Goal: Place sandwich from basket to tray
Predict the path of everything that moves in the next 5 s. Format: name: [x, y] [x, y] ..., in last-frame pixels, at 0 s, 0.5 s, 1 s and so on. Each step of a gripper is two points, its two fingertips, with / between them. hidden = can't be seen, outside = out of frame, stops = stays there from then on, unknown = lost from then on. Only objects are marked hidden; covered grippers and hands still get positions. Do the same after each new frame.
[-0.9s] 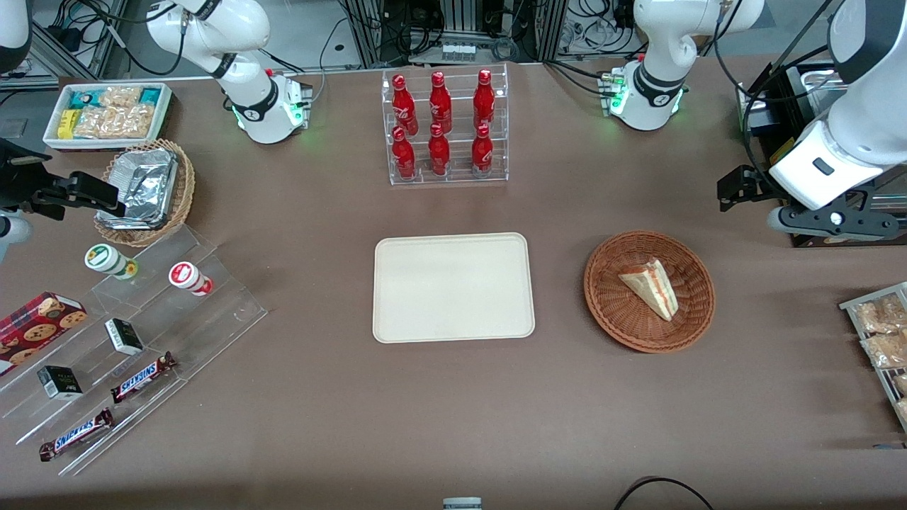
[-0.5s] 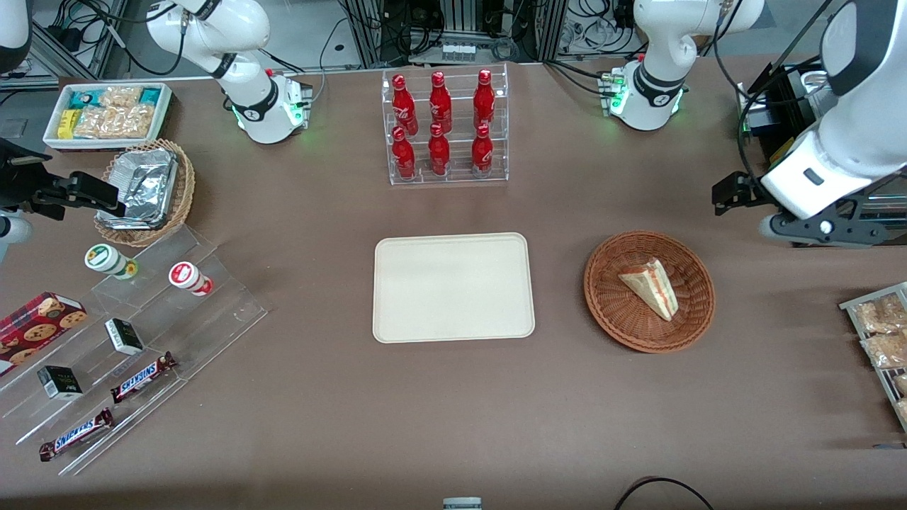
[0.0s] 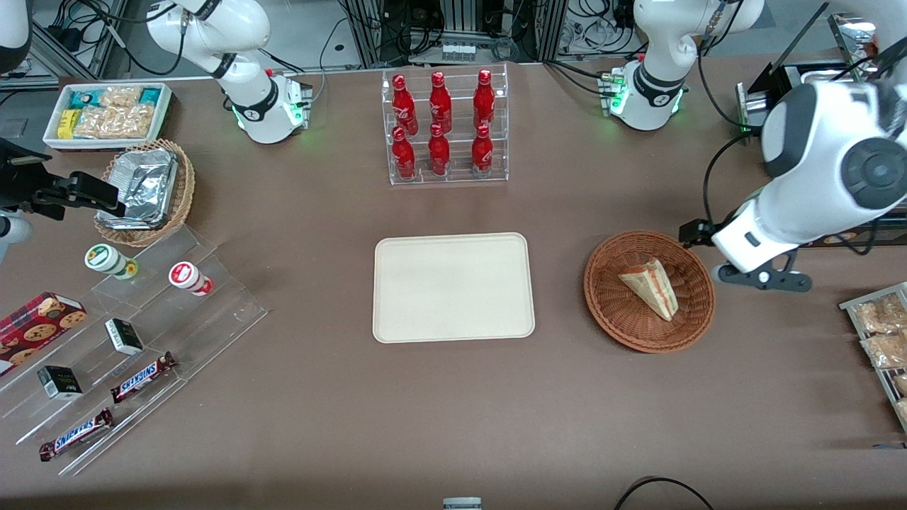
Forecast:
triangular sandwich: [651, 288] [651, 288] [651, 288] [651, 288] [651, 288] [653, 288] [643, 294] [596, 304] [523, 302] [475, 293] [466, 289]
gripper: [688, 243]/[738, 249] [666, 260]/[711, 263] [655, 276]/[693, 261] [648, 281]/[677, 257] [642, 283]/[668, 259] [645, 278]/[658, 266] [652, 279]/[657, 275] [589, 289]/[595, 285] [517, 281]/[523, 279] [461, 272]/[467, 270] [451, 268]/[457, 266]

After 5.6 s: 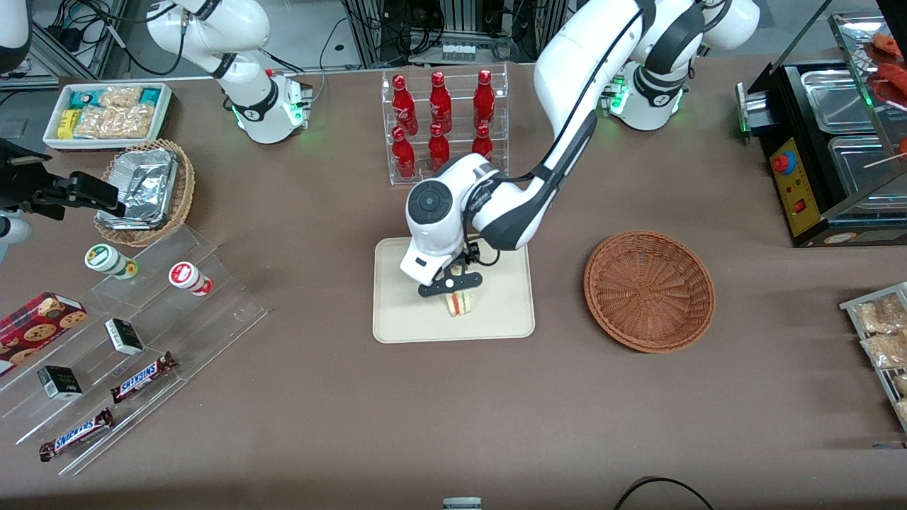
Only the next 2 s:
gripper: [434, 274]/[464, 267] [460, 281]/[501, 266] [533, 296]/[576, 282] [627, 282]/[676, 279] [709, 225]/[763, 228]

